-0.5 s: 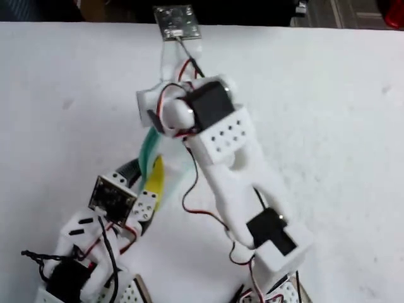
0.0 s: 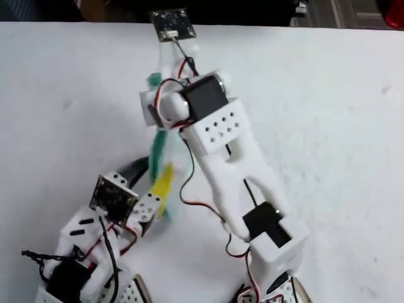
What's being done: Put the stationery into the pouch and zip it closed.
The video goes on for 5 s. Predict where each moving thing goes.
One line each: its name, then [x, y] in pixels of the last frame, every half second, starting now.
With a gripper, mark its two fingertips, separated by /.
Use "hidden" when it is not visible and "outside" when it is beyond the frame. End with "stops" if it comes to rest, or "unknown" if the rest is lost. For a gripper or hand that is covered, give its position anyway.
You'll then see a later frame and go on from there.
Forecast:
clear pouch with teal trim: [174, 141] [191, 134] [208, 126] [205, 125] [198, 126] [199, 131] stops
left gripper: [151, 156]/[171, 163] [126, 148]/[151, 151] [100, 140]/[130, 138] [96, 136]/[128, 132] [97, 136]/[129, 131] [99, 136]/[131, 131] [98, 133]/[126, 131] [77, 141]/[85, 141] [78, 151]/[81, 152] [86, 161]/[89, 161] [94, 170]/[97, 171]
right gripper: [178, 100]/[182, 98] [211, 97]/[215, 96] [244, 95]/[248, 94] [255, 101]/[260, 101] [252, 104]/[256, 104] [254, 115]/[261, 114] [264, 116]/[278, 115] [262, 117]/[269, 114] [262, 136]/[268, 133] [263, 160]/[269, 158] [264, 184]/[271, 183]

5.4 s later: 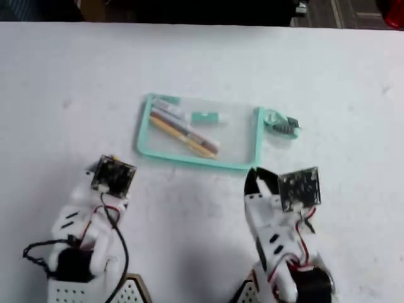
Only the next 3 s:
left gripper: [109, 157]/[114, 156] [116, 163]/[119, 163] [114, 180]/[118, 180] [114, 185]/[118, 185] [114, 189]/[118, 189] stops
right gripper: [252, 168]/[258, 167] [275, 162]/[280, 163] [259, 196]/[264, 195] [259, 202]/[264, 201] [258, 208]/[263, 207] stops

